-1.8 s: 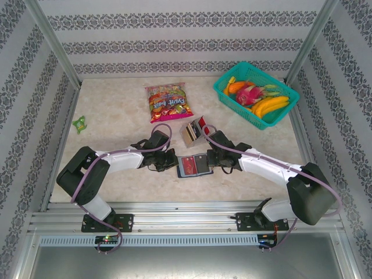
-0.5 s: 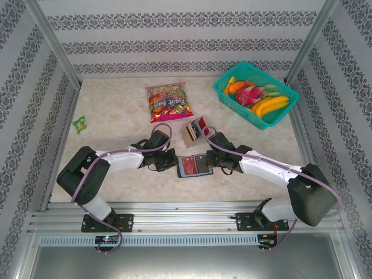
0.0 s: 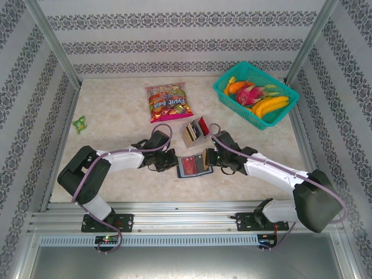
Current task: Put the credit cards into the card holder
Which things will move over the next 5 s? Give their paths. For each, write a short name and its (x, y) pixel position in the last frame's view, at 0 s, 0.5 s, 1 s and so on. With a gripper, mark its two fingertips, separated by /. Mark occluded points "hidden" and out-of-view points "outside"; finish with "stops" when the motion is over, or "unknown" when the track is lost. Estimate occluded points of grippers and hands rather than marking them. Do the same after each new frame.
gold credit card: (205, 160) (209, 160) (210, 160) (207, 159) (207, 158) (195, 163) (199, 162) (195, 161) (195, 161) (195, 164) (189, 166)
robot's right gripper: (208, 157)/(208, 157) (212, 158)/(212, 158) (213, 158)/(214, 158) (210, 158)/(210, 158) (207, 157)/(207, 158) (198, 161)/(198, 161) (204, 159)/(204, 160) (198, 160)/(199, 160) (198, 161)/(198, 161) (199, 163)/(199, 163) (195, 164)/(195, 164)

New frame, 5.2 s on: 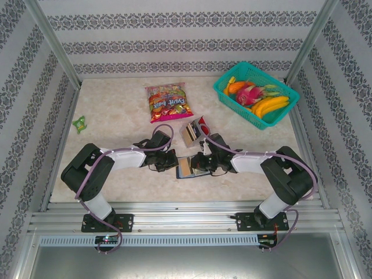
robot's left gripper: (177, 165)/(177, 165) (177, 165)/(178, 165) (176, 165)/(177, 164) (169, 158)/(177, 155) (177, 135)/(185, 130) (178, 136)/(186, 131) (179, 136)/(186, 131) (179, 136)/(186, 131) (179, 136)/(186, 131) (179, 136)/(186, 131) (173, 135)/(181, 129)
robot's right gripper: (190, 166)/(191, 166) (193, 168)/(194, 168) (192, 161)/(198, 161) (196, 128)/(203, 126) (196, 128)/(203, 125) (195, 130)/(201, 127) (196, 128)/(201, 125) (198, 127)/(201, 125) (198, 125)/(198, 125) (199, 120)/(200, 120) (203, 125)/(203, 125)

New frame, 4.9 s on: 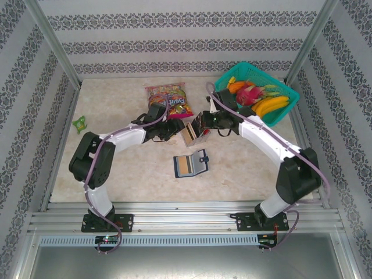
black VIP credit card: (200, 122) (201, 140) (201, 155) (197, 155) (192, 161) (199, 161) (203, 161) stops
robot's left gripper: (176, 133)/(183, 128) (168, 154)/(177, 149) (176, 159)/(185, 156) (177, 159)/(186, 156) (171, 162)/(177, 159) (173, 166)/(180, 162) (178, 165)/(181, 163) (177, 165)/(184, 161) (178, 163)/(185, 159) (181, 159)/(188, 156) (183, 164)/(189, 161)
robot's right gripper: (203, 122)/(203, 122) (199, 152)/(199, 152) (206, 154)/(207, 154) (200, 152)/(200, 152) (194, 160)/(194, 160) (204, 162)/(205, 162) (206, 161)/(207, 161) (208, 164)/(208, 164) stops

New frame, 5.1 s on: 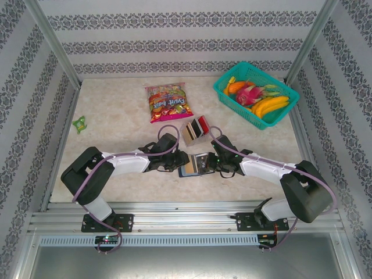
dark blue card holder: (196, 164) (196, 164) (196, 164) (196, 164) (196, 164) (196, 164) (201, 164) stops
black VIP credit card: (204, 164) (204, 164) (204, 164) (204, 164) (204, 164) (204, 164) (214, 157) (218, 153) (211, 161) (208, 164) (206, 163)
robot's left gripper: (183, 163)/(188, 161) (183, 163)/(189, 161) (183, 162)/(189, 159) (184, 164)/(189, 162) (187, 164)/(193, 161) (194, 162)/(202, 158) (196, 160)/(205, 156) (190, 157)/(199, 154) (188, 158)/(198, 155) (188, 161)/(197, 159) (189, 161)/(193, 160)
robot's right gripper: (209, 164)/(209, 164) (209, 164)/(209, 164) (209, 164)/(209, 164) (209, 164)/(209, 164) (209, 164)/(209, 164) (209, 164)/(209, 164) (222, 158)/(222, 159) (220, 151)/(221, 151) (214, 163)/(215, 163) (213, 165)/(213, 165) (210, 164)/(210, 164)

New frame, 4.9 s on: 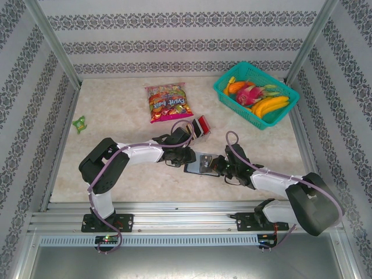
robot's left gripper: (189, 161)/(194, 160) (188, 162)/(192, 161) (189, 164)/(191, 163) (189, 165)/(192, 164) (189, 165)/(191, 164) (189, 165)/(191, 164) (188, 165)/(191, 164) (188, 165)/(192, 164) (183, 163)/(190, 161) (197, 157)/(200, 156) (196, 160)/(198, 160)
robot's right gripper: (211, 165)/(211, 165) (210, 161)/(210, 161) (212, 159)/(212, 159) (208, 164)/(208, 164) (211, 160)/(211, 160) (213, 157)/(213, 157) (209, 162)/(209, 163) (206, 162)/(206, 162) (207, 158)/(210, 160) (205, 159)/(208, 161) (204, 158)/(207, 160)

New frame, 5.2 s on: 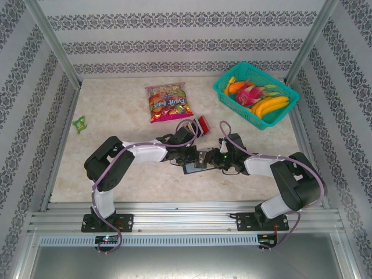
robot's left gripper: (196, 160)/(198, 160) (196, 160)/(198, 160) (189, 160)/(194, 159) (181, 163)/(188, 161) (181, 166)/(187, 164) stops

